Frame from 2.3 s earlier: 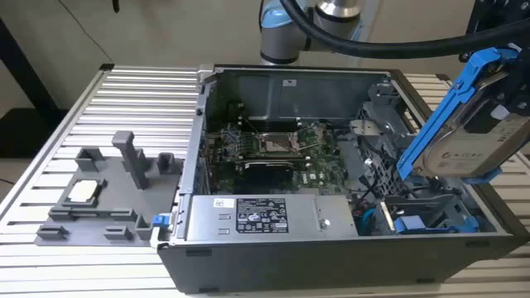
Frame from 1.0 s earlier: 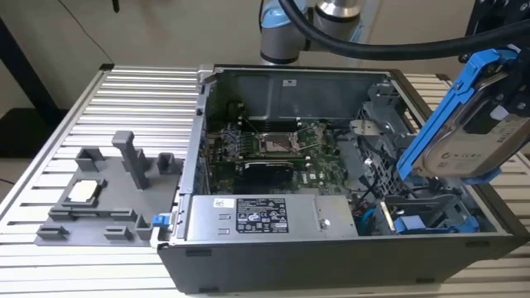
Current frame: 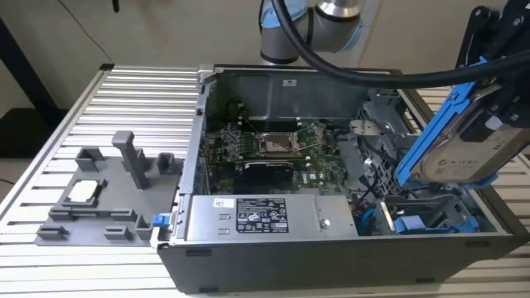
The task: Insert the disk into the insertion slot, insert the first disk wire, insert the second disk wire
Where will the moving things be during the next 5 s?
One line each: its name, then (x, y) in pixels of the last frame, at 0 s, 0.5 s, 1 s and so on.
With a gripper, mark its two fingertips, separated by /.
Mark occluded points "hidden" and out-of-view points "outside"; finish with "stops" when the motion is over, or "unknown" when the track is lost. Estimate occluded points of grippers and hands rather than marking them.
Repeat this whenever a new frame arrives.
hard disk in blue caddy: (468, 128) (470, 133) (470, 139) (467, 144) (463, 149) (459, 155) (455, 160) (452, 163) (449, 167) (446, 171) (443, 174)
gripper: (457, 123)/(470, 138) (462, 126)/(475, 141) (460, 131)/(472, 146) (456, 136)/(468, 151) (453, 140)/(465, 155) (450, 145)/(462, 160) (448, 150)/(460, 166) (445, 156)/(456, 171) (442, 159)/(453, 174) (441, 161)/(452, 176) (440, 163)/(450, 178)

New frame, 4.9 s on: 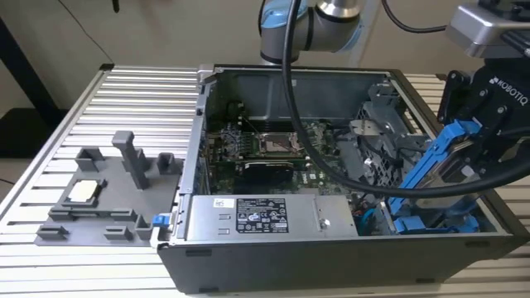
hard disk in blue caddy: (444, 174) (442, 176) (439, 179) (437, 181) (435, 184) (432, 185) (432, 186) (426, 200) (417, 221) stops
gripper: (440, 163)/(451, 178) (438, 165)/(449, 180) (435, 168)/(445, 183) (432, 172)/(442, 186) (429, 172)/(438, 186) (426, 170)/(436, 185) (426, 170)/(435, 184) (424, 167)/(437, 186) (424, 166)/(437, 185) (426, 164)/(438, 183) (431, 162)/(444, 181)

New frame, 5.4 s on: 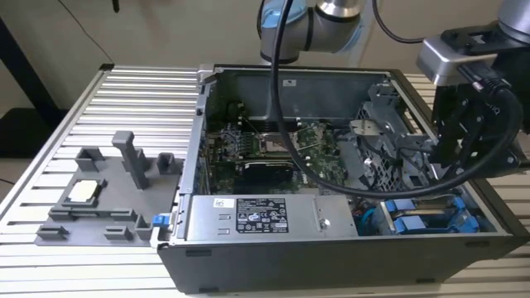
gripper: (437, 160)/(450, 179) (442, 156)/(455, 174) (445, 152)/(459, 170) (441, 147)/(455, 165) (438, 144)/(451, 161) (440, 147)/(454, 163) (441, 148)/(455, 165) (442, 152)/(457, 168) (442, 153)/(457, 169) (442, 153)/(457, 168) (447, 158)/(452, 164)

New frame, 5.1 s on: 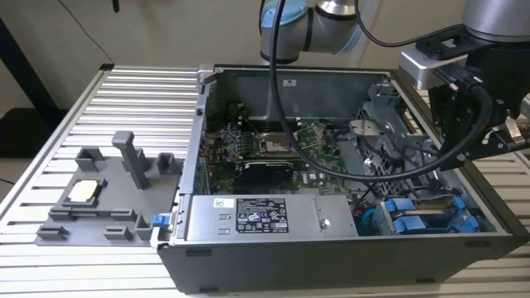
gripper: (447, 158)/(452, 163) (447, 158)/(452, 163) (447, 158)/(452, 163) (448, 160)/(453, 164) (450, 161)/(454, 166) (447, 163)/(452, 168) (447, 164)/(451, 169) (447, 166)/(452, 171) (448, 168)/(453, 173) stops

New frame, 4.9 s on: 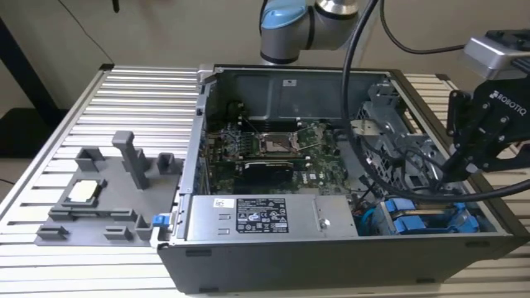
gripper: (450, 171)/(455, 176) (449, 172)/(454, 177) (448, 172)/(452, 177) (446, 170)/(450, 175) (446, 170)/(451, 175) (446, 170)/(451, 176) (447, 172)/(451, 178) (448, 176)/(452, 182) (449, 178)/(453, 184) stops

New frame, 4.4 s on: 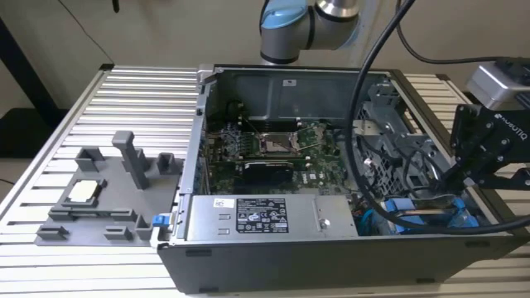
gripper: (449, 180)/(453, 186) (448, 181)/(452, 186) (447, 182)/(451, 187) (446, 183)/(449, 189) (445, 186)/(449, 192) (444, 189)/(447, 195) (442, 190)/(446, 196) (442, 190)/(445, 196) stops

